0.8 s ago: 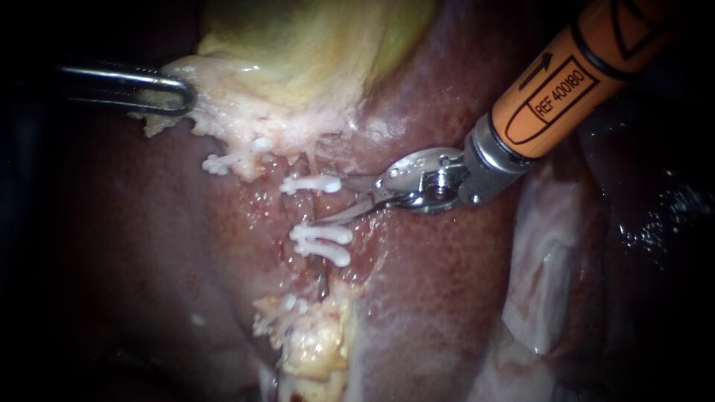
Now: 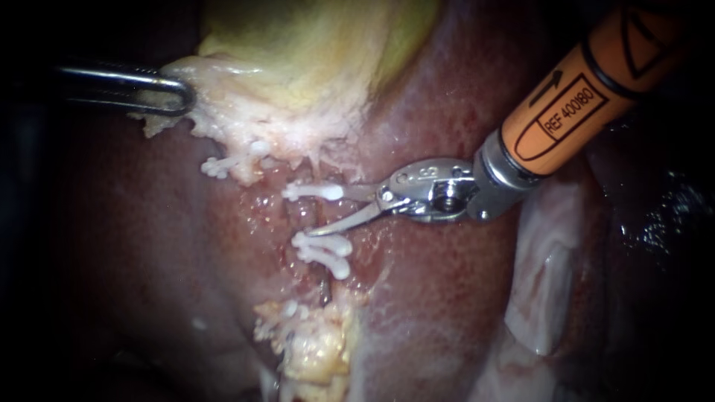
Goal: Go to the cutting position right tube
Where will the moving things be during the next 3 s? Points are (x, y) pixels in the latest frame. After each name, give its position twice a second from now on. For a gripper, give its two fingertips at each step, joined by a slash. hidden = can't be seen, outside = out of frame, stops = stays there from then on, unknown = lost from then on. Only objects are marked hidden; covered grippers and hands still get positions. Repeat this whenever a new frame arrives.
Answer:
right gripper: (309, 190)/(305, 233) (300, 205)/(307, 255) (277, 216)/(290, 268) (251, 218)/(264, 271) (244, 217)/(255, 270) (238, 218)/(249, 271) (236, 219)/(247, 274)

